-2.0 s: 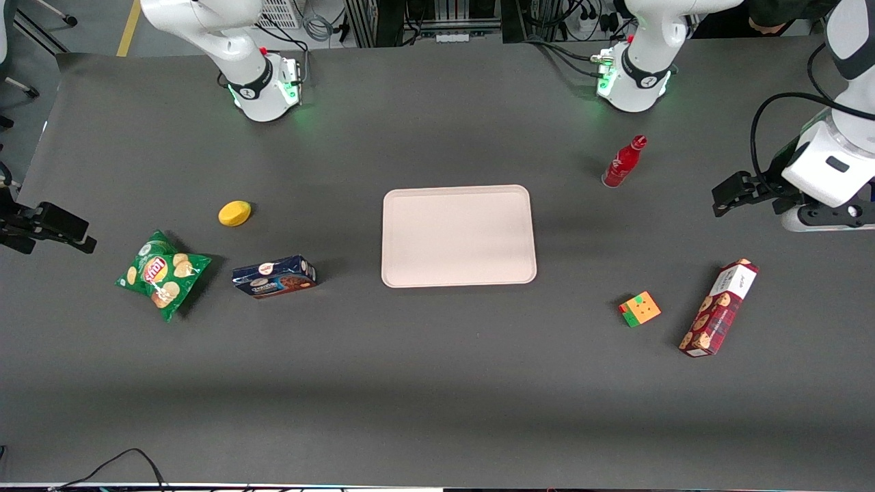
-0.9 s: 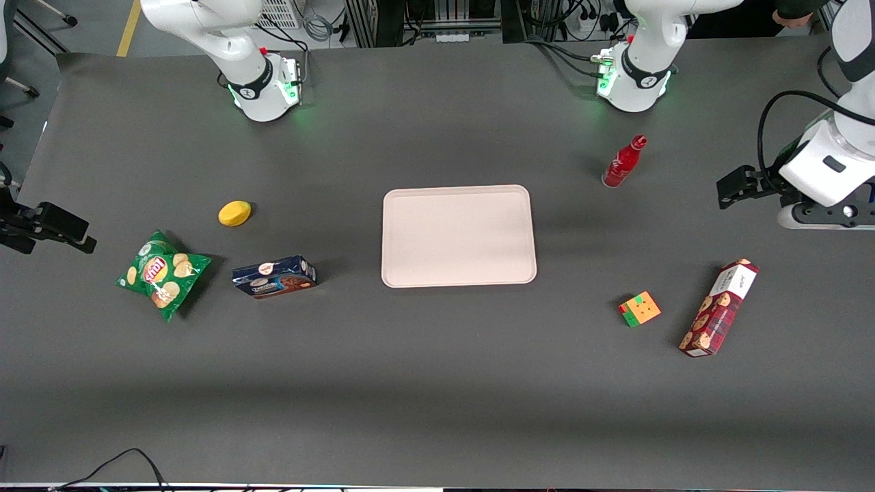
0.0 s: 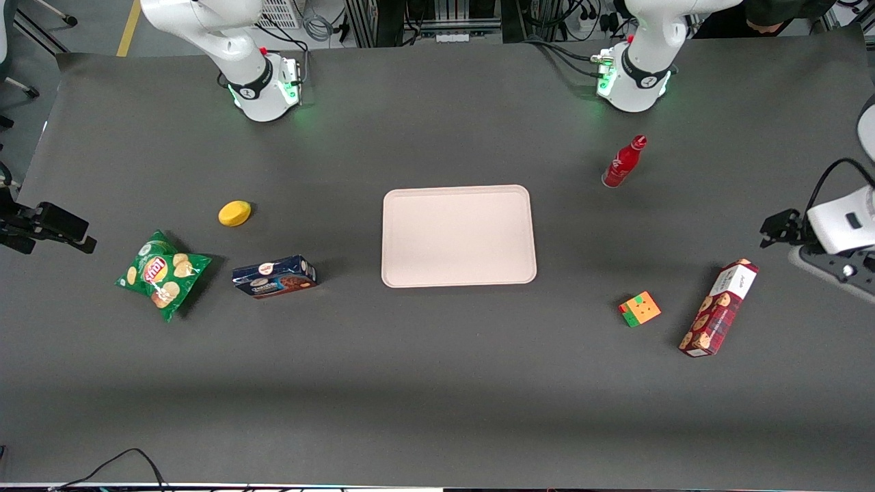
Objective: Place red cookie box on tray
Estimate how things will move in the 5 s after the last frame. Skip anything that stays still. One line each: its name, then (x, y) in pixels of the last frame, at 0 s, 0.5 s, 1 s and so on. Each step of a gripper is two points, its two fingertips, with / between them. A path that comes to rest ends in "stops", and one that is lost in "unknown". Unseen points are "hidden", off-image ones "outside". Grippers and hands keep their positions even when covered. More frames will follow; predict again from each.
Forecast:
red cookie box: (719, 307) (719, 307) (719, 307) (719, 307) (719, 307) (719, 307) (717, 307) (751, 309) (820, 276) (776, 255) (665, 233)
gripper: (765, 243)/(817, 268) (740, 283)/(783, 310) (730, 294)/(768, 319) (708, 290)/(744, 313) (701, 292)/(736, 314) (698, 296)/(732, 317) (705, 305)/(720, 314) (734, 308)/(747, 317) (805, 275)/(823, 286) (763, 257)/(782, 263) (650, 239)/(668, 240)

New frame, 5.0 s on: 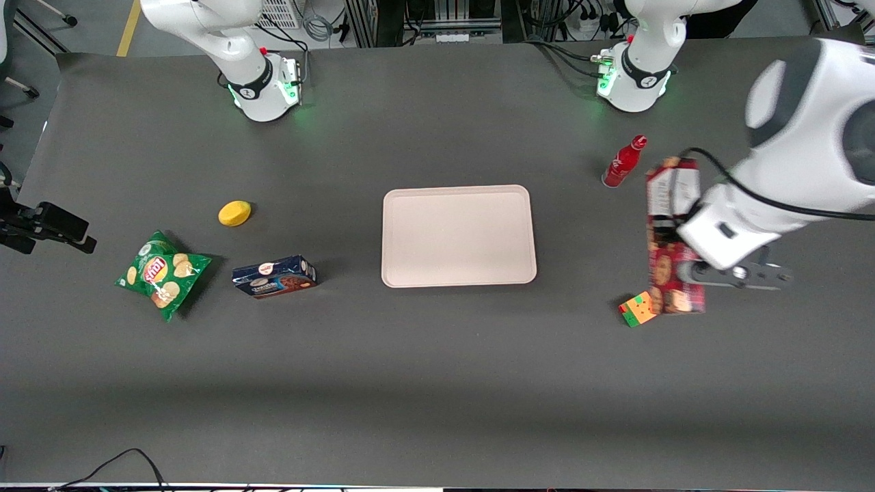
red cookie box: (675, 236) (562, 200) (513, 210) (511, 219) (508, 225) stops
gripper: (661, 242)/(680, 243) (548, 206)/(565, 204) (503, 206)/(518, 204) (503, 214)/(516, 212) (498, 222)/(511, 221) (500, 226)/(513, 225) (491, 227)/(522, 224) (491, 231)/(527, 227) (528, 228)/(574, 225) (629, 215)/(686, 215) (725, 215)/(785, 215)

